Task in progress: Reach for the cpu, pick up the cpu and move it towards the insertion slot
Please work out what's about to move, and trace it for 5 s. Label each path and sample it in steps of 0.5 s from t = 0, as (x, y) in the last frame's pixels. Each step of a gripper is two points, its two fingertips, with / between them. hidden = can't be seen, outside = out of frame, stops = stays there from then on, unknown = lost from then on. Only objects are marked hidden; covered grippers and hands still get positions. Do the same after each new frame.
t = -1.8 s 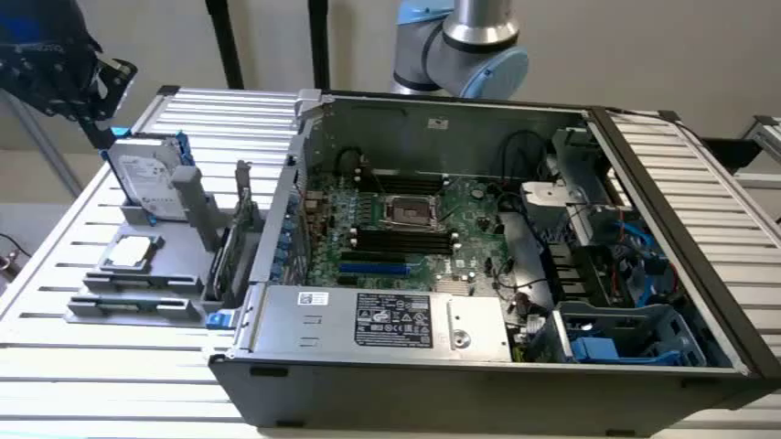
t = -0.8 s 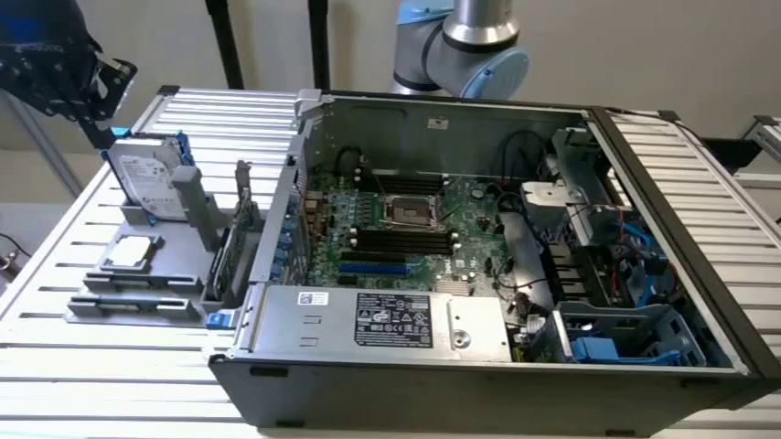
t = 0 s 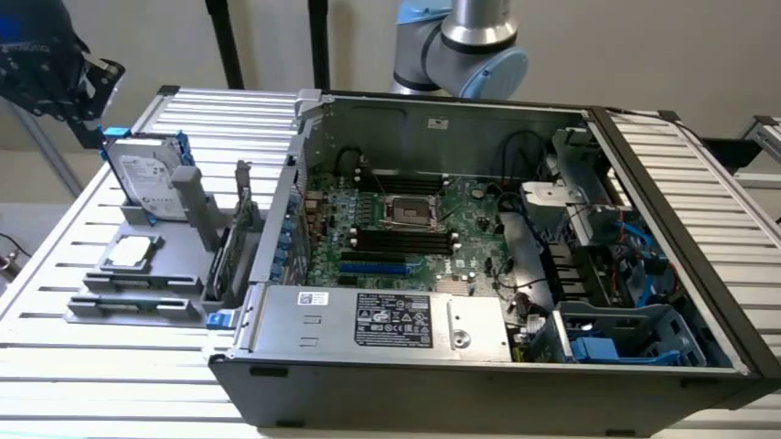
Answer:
black two-finger gripper: (92, 148)/(99, 145) (85, 148)/(92, 145) (78, 148)/(86, 146) (71, 149)/(79, 146) (65, 148)/(80, 146) (59, 147)/(85, 146) (52, 146)/(91, 146) (46, 145)/(96, 146) (42, 145)/(101, 148) (46, 152)/(103, 154) (50, 159)/(106, 160)

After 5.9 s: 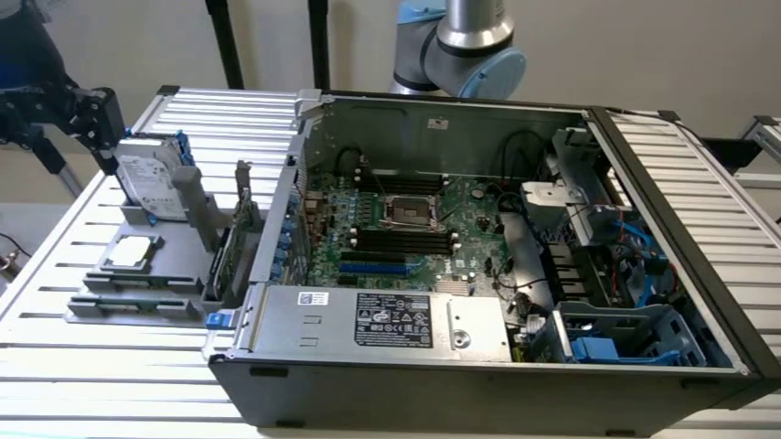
black two-finger gripper: (56, 171)/(111, 172) (60, 178)/(114, 179) (64, 185)/(117, 186) (67, 191)/(120, 193) (71, 198)/(123, 200) (74, 204)/(126, 206) (77, 210)/(128, 211) (81, 215)/(131, 216) (84, 221)/(134, 222) (87, 226)/(136, 227) (91, 231)/(138, 232)

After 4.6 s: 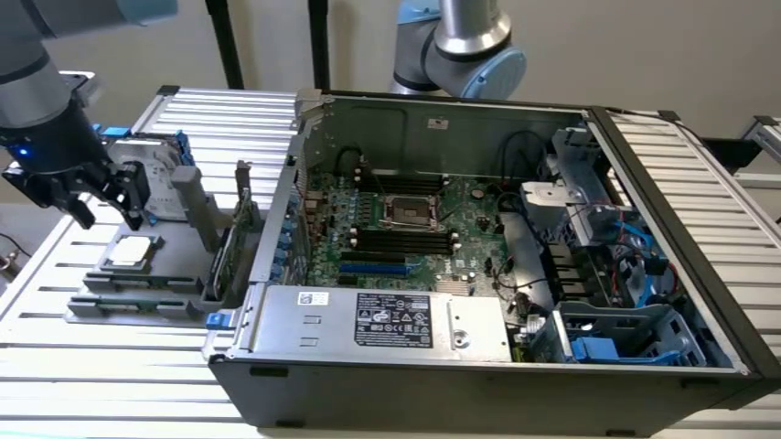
black two-finger gripper: (88, 227)/(137, 228) (91, 232)/(138, 232) (95, 237)/(141, 237) (98, 241)/(144, 241) (101, 245)/(146, 245) (104, 249)/(149, 249) stops

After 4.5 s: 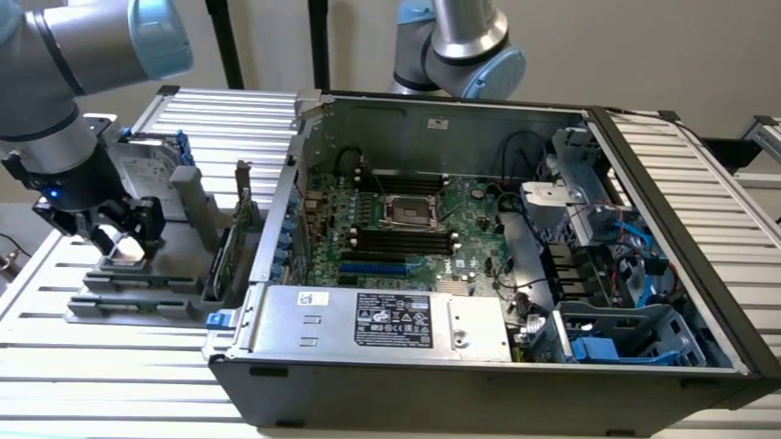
silver square CPU: (129, 250) (129, 250) (129, 250) (129, 250) (129, 250) (129, 250) (127, 250) (126, 248) (123, 244) (118, 234) (112, 224)
black two-finger gripper: (107, 254)/(151, 254) (107, 254)/(151, 254) (107, 254)/(151, 254) (107, 254)/(151, 254) (107, 254)/(151, 254) (107, 254)/(151, 255) (112, 255)/(148, 255) (111, 253)/(147, 253) (108, 247)/(144, 248) (102, 237)/(139, 238) (96, 227)/(134, 229)

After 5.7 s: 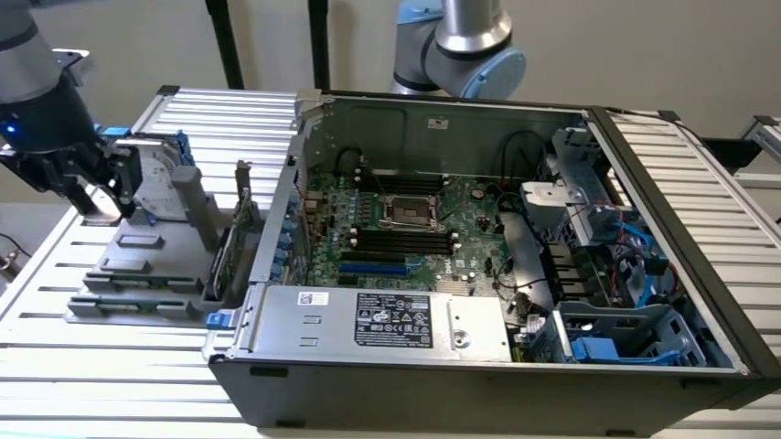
silver square CPU: (104, 211) (114, 197) (125, 183) (136, 170) (148, 158) (167, 153) (187, 150) (207, 147) (228, 144) (249, 143) (271, 142)
black two-finger gripper: (87, 213)/(127, 215) (96, 199)/(138, 201) (106, 185)/(149, 187) (116, 171)/(161, 173) (127, 159)/(174, 161) (146, 155)/(194, 157) (165, 151)/(214, 155) (185, 148)/(233, 152) (206, 146)/(254, 149) (227, 144)/(275, 148) (248, 144)/(296, 148)

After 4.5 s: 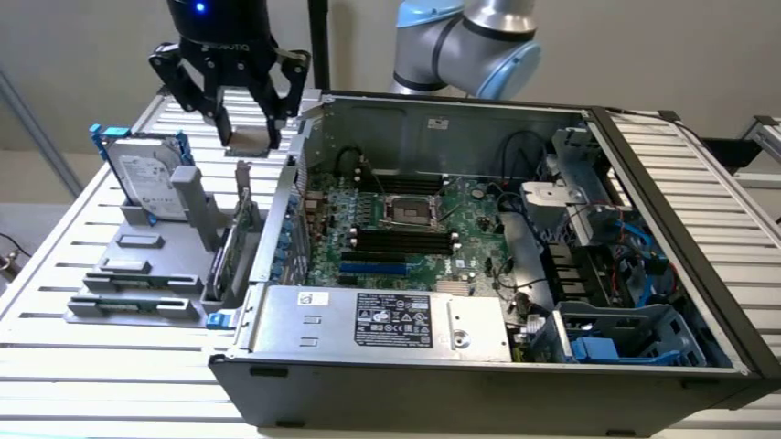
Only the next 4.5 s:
silver square CPU: (249, 143) (271, 142) (293, 141) (315, 140) (333, 137) (351, 134) (369, 131) (382, 126) (393, 122) (404, 118)
black two-finger gripper: (227, 144)/(275, 148) (248, 144)/(296, 148) (269, 144)/(318, 148) (290, 145)/(339, 148) (309, 142)/(356, 145) (327, 139)/(374, 142) (345, 136)/(391, 140) (360, 131)/(404, 134) (371, 127)/(414, 130) (383, 123)/(425, 125)

